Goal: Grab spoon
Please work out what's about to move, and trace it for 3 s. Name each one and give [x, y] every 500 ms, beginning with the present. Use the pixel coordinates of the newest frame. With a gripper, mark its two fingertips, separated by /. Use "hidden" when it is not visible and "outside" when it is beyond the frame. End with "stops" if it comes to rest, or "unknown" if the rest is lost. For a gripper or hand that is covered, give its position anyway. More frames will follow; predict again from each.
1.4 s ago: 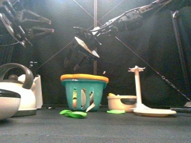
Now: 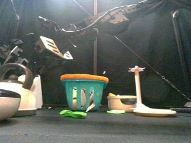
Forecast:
right gripper: [34, 69]/[41, 73] [30, 70]/[37, 75] [29, 73]/[36, 78] [31, 79]/[39, 83] [32, 80]/[37, 84] [32, 82]/[36, 85] [32, 83]/[35, 86]

